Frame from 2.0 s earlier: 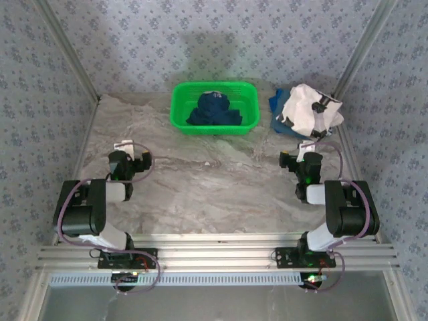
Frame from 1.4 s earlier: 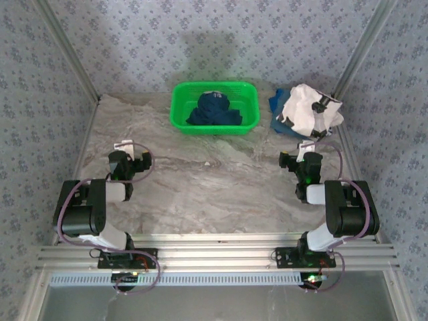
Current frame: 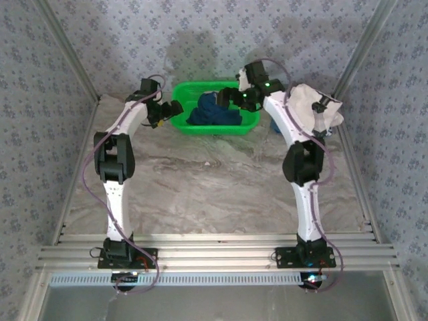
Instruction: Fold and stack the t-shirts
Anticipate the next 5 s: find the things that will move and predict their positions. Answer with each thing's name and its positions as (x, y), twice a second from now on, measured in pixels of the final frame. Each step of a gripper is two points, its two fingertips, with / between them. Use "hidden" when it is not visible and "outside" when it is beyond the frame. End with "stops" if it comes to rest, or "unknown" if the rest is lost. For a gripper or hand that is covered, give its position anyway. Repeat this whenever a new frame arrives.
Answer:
green plastic basket: (215, 108) (214, 118) (206, 131) (123, 115) (107, 125) (109, 122) (114, 121) stops
dark blue t-shirt with cartoon print: (214, 111) (213, 121) (205, 129) (211, 53) (246, 106) (232, 150) (219, 169) (219, 169) (219, 169) (219, 169) (223, 167)
robot's left gripper: (164, 122)/(180, 113) (175, 133)/(177, 132) (166, 148)/(168, 147) (113, 149)/(114, 146) (107, 158)/(107, 155) (112, 158)/(112, 137) (130, 143)/(141, 121) (206, 174)/(224, 168) (205, 187)/(221, 176) (211, 174)/(217, 170) (200, 155)/(200, 155)
robot's right gripper: (220, 102)/(239, 106) (213, 118)/(231, 122) (210, 114)/(211, 114) (244, 3)/(244, 3) (238, 33)/(239, 33) (191, 125)/(197, 125) (206, 131)/(225, 137) (264, 167)/(282, 180) (262, 163)/(279, 176) (263, 164)/(278, 175) (265, 175)/(265, 176)

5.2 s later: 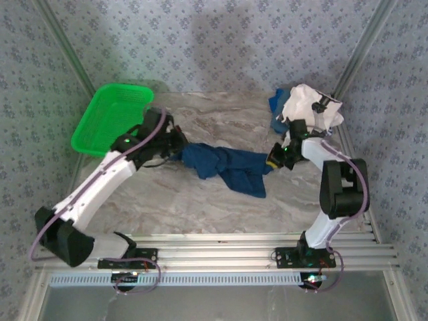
dark blue t-shirt with cartoon print: (225, 166) (228, 143) (229, 166) (217, 154) (219, 176) stops
robot's left gripper: (185, 142)/(185, 142) (160, 139)/(160, 139) (157, 170)/(157, 170) (148, 150)/(148, 150) (141, 158)/(141, 158) (155, 163)/(155, 163) (135, 173)/(151, 158) (142, 204)/(150, 190) (147, 192)/(152, 183) (150, 187)/(153, 180) (152, 183)/(152, 183)
robot's right gripper: (268, 162)/(269, 163) (295, 114)/(296, 114) (285, 131)/(286, 132) (280, 130)/(280, 130) (281, 135)/(281, 136) (269, 145)/(271, 147) (269, 138)/(283, 147) (265, 179)/(279, 190) (263, 182)/(277, 192) (263, 183)/(277, 193) (265, 185)/(278, 196)

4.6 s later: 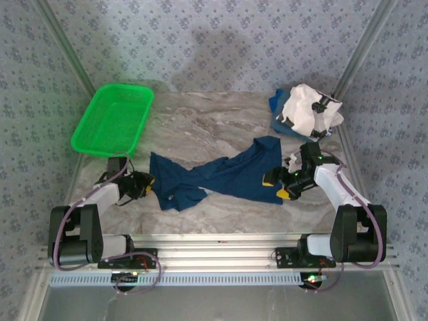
dark blue t-shirt with cartoon print: (219, 177) (219, 177) (219, 177) (219, 177) (219, 177) (219, 177) (219, 177) (219, 177) (219, 177) (219, 177) (218, 169)
robot's left gripper: (150, 186)/(153, 181) (151, 183)/(151, 183) (147, 169)/(147, 169) (146, 176)/(149, 170) (145, 197)/(152, 185) (160, 178)/(172, 172) (164, 181)/(173, 180) (166, 184)/(174, 184) (164, 186)/(169, 186) (167, 183)/(168, 183) (165, 166)/(165, 166)
robot's right gripper: (264, 184)/(277, 194) (267, 186)/(280, 197) (272, 190)/(284, 202) (270, 194)/(279, 204) (273, 197)/(273, 197) (273, 197)/(273, 197) (273, 197)/(273, 197) (274, 197)/(274, 197) (274, 196)/(275, 197) (274, 196)/(275, 197) (275, 189)/(275, 189)

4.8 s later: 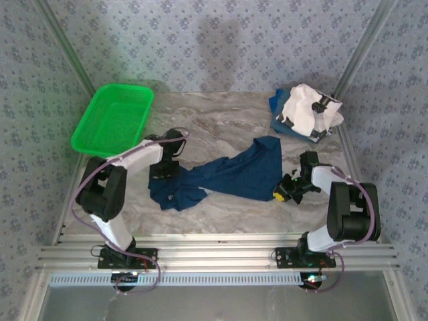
dark blue t-shirt with cartoon print: (219, 177) (216, 156) (214, 134) (212, 112) (211, 86) (211, 60) (215, 123) (217, 157) (218, 170) (220, 175) (224, 169)
robot's left gripper: (167, 178)/(167, 178) (148, 128)/(148, 128) (94, 55)/(94, 55) (108, 31)/(108, 31) (123, 3)/(123, 3) outside (138, 130)/(138, 130) (134, 193)/(134, 193) (129, 216)/(129, 216) (132, 202)/(132, 202) (142, 167)/(142, 167)
robot's right gripper: (275, 195)/(275, 196) (280, 150)/(281, 150) (321, 79)/(321, 79) (320, 70)/(320, 70) (313, 45)/(313, 45) (319, 28)/(319, 28) (294, 126)/(294, 126) (289, 182)/(289, 182) (294, 209)/(294, 210) (296, 211)/(296, 211) (298, 206)/(298, 207)

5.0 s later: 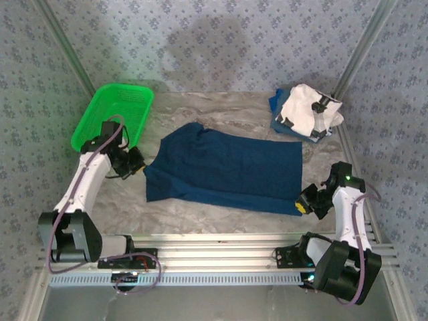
robot's left gripper: (142, 167)/(142, 167) (148, 158)/(148, 158) (151, 153)/(151, 153) (154, 155)/(154, 155) (154, 154)/(154, 154) (152, 156)/(152, 156) (155, 152)/(155, 152) (152, 131)/(164, 121) (146, 179)/(157, 169) (150, 190)/(158, 183) (155, 183)/(156, 182)
robot's right gripper: (298, 206)/(298, 207) (300, 204)/(300, 205) (300, 202)/(300, 203) (299, 202)/(300, 202) (299, 198)/(300, 198) (300, 192)/(301, 193) (297, 187)/(300, 192) (296, 149)/(310, 168) (273, 173)/(288, 190) (264, 178)/(280, 194) (262, 176)/(279, 190)

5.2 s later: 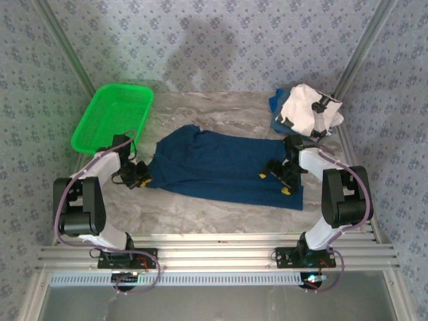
robot's left gripper: (147, 182)/(149, 181) (139, 179)/(151, 171) (167, 181)/(174, 172) (172, 185)/(178, 177) (177, 180)/(178, 178) (180, 165)/(180, 165) (185, 159)/(185, 159) (191, 155)/(191, 155) (198, 147)/(201, 144) (191, 146)/(200, 137) (175, 170)/(184, 162)
robot's right gripper: (264, 177)/(282, 190) (265, 174)/(285, 187) (262, 162)/(281, 174) (261, 163)/(280, 175) (261, 163)/(279, 175) (261, 167)/(280, 179) (263, 172)/(281, 185) (263, 175)/(281, 188) (263, 177)/(281, 190) (268, 178)/(286, 192) (278, 173)/(296, 188)

